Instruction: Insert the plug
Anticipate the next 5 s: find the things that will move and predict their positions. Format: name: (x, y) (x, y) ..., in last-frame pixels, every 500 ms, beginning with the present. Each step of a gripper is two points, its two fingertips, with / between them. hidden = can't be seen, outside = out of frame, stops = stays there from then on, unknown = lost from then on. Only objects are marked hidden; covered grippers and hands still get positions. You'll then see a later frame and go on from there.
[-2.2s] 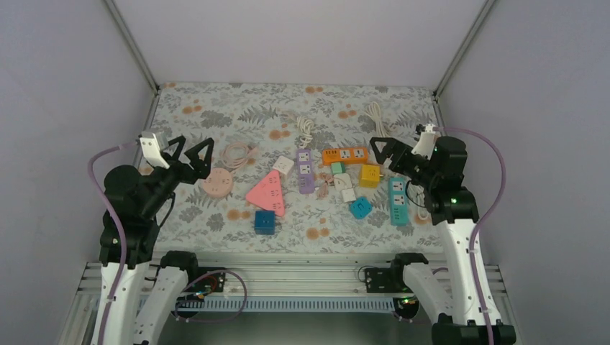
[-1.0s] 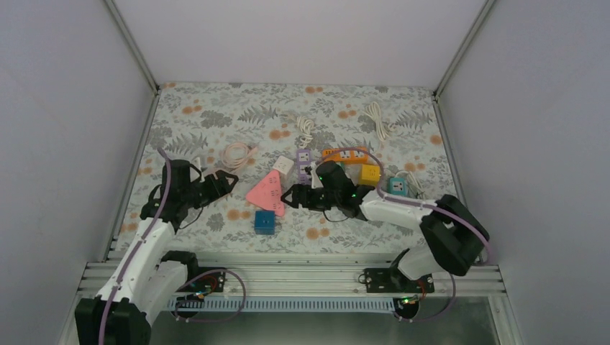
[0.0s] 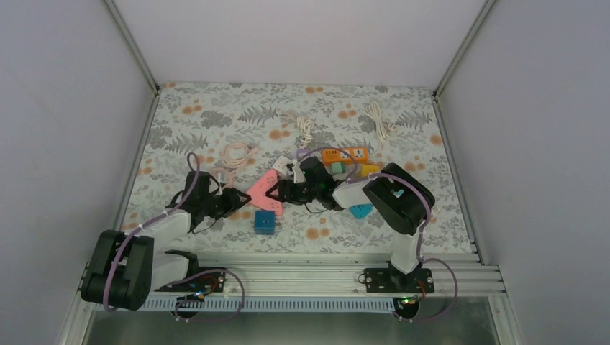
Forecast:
pink triangular power strip: (267, 193) (262, 192) (257, 190) (253, 188) (248, 184) (243, 181) (238, 177) stops
robot's left gripper: (243, 203)/(250, 198) (242, 197)/(249, 192) (240, 195)/(247, 190) (239, 194)/(246, 189) (221, 185)/(230, 180) (212, 184)/(222, 178) (210, 182)/(220, 176) (203, 175)/(215, 168) (194, 175)/(209, 166) (205, 182)/(219, 173) (202, 181)/(215, 172)
robot's right gripper: (266, 194)/(277, 197) (267, 191)/(273, 193) (255, 187)/(261, 189) (250, 188)/(262, 188) (242, 194)/(260, 189) (249, 189)/(259, 187) (249, 181)/(258, 180) (243, 170)/(250, 170) (229, 184)/(234, 186) (236, 179)/(240, 183) (234, 182)/(238, 186)

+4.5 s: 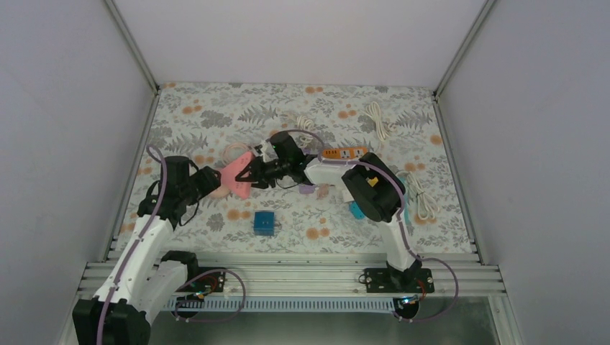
round peach socket: (217, 184) (217, 184) (217, 184) (218, 183) (219, 181) (220, 180) (220, 180) (220, 180) (220, 179) (221, 174) (221, 168)
coiled peach cord: (237, 154) (237, 154) (237, 154) (238, 154) (239, 152) (239, 152) (239, 152) (239, 152) (240, 151) (243, 149) (247, 146)
robot's right gripper: (236, 180)/(241, 184) (233, 181)/(238, 185) (234, 180)/(238, 184) (239, 178)/(242, 182) (240, 175)/(243, 179) (240, 175)/(243, 179) (239, 175)/(242, 179) (241, 178)/(244, 182) (241, 177)/(246, 183) (243, 177)/(253, 186) (245, 169)/(260, 178)

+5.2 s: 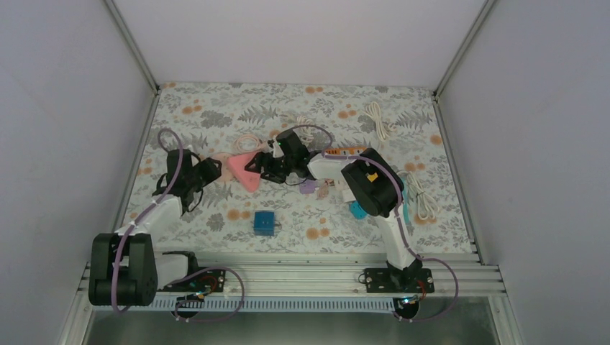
robot's left gripper: (211, 168)/(220, 162) (218, 164)/(229, 158) (222, 161)/(230, 157) (223, 161)/(230, 158) (222, 159)/(228, 156) (224, 161)/(230, 158) (223, 165)/(229, 162) (227, 168)/(232, 165) stops

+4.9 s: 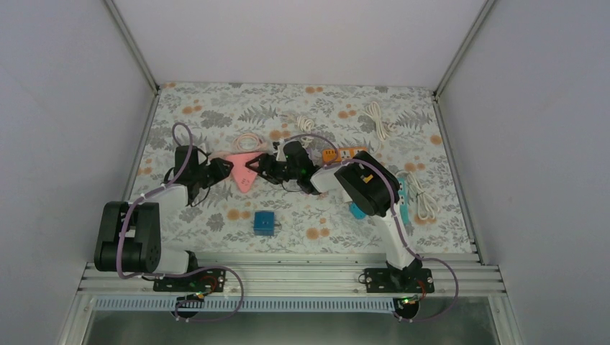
pink triangular power strip: (244, 169) (239, 168) (234, 167) (234, 161) (239, 166) (250, 166) (262, 152) (259, 163) (254, 169) (251, 167) (248, 164)
round peach socket: (221, 166) (220, 160) (218, 154) (219, 153) (218, 152) (218, 152) (218, 152) (220, 155) (230, 172) stops
robot's left gripper: (227, 168)/(232, 165) (226, 177)/(233, 172) (225, 179)/(232, 175) (221, 169)/(228, 165) (211, 156)/(219, 151) (196, 137)/(209, 129) (200, 142)/(218, 132) (210, 140)/(224, 135) (213, 159)/(228, 155) (208, 153)/(223, 147) (209, 168)/(220, 163)
robot's right gripper: (246, 165)/(256, 172) (242, 161)/(249, 168) (232, 163)/(245, 166) (232, 172)/(252, 168) (222, 165)/(242, 159) (240, 164)/(248, 162) (258, 148)/(266, 148) (257, 163)/(264, 165) (250, 171)/(255, 175) (246, 159)/(250, 163) (247, 163)/(251, 167)

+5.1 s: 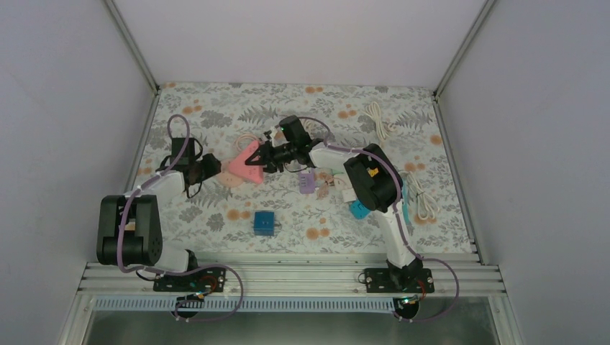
pink triangular power strip: (248, 164) (246, 163) (242, 163) (235, 169) (230, 173) (233, 176) (234, 178) stops
round peach socket: (231, 172) (230, 172) (227, 174) (220, 179) (215, 182) stops
coiled peach cord: (247, 145) (247, 145) (245, 147) (241, 152) (238, 155) (237, 156) (236, 156) stops
robot's left gripper: (209, 169)/(220, 163) (208, 173)/(217, 168) (206, 173)/(214, 168) (197, 175)/(206, 170) (192, 164)/(201, 157) (204, 170)/(214, 163) (208, 179)/(217, 173) (213, 175)/(217, 172) (213, 175)/(218, 172) (214, 185)/(221, 182) (206, 176)/(217, 170)
robot's right gripper: (247, 163)/(251, 167) (245, 159)/(249, 164) (245, 160)/(249, 164) (241, 165)/(246, 169) (229, 173)/(234, 177) (232, 176)/(236, 180) (234, 178)/(239, 185) (234, 179)/(240, 186) (235, 180)/(241, 186) (235, 181)/(241, 186) (235, 175)/(248, 184)

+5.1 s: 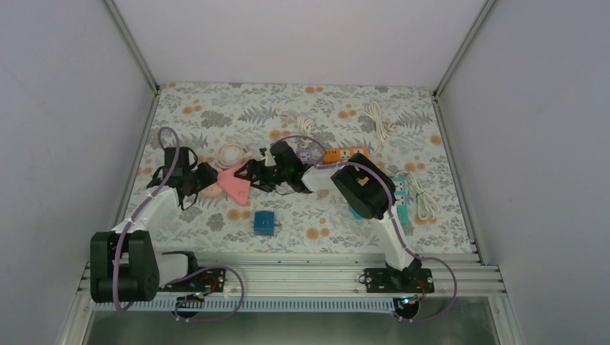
pink triangular power strip: (235, 182) (235, 180) (239, 176) (249, 173) (252, 174) stops
round peach socket: (212, 183) (213, 182) (217, 182) (227, 186) stops
robot's left gripper: (206, 178)/(217, 172) (212, 176)/(218, 173) (216, 173)/(219, 172) (227, 178)/(231, 176) (221, 181)/(232, 175) (200, 158)/(220, 152) (193, 159)/(221, 155) (201, 153)/(227, 151) (203, 154)/(228, 151) stops
robot's right gripper: (236, 174)/(250, 183) (245, 174)/(263, 181) (246, 175)/(264, 179) (256, 162)/(276, 165) (274, 171)/(299, 170) (315, 177)/(338, 181) (341, 181)/(363, 186) (357, 172)/(380, 180) (359, 163)/(380, 170) stops

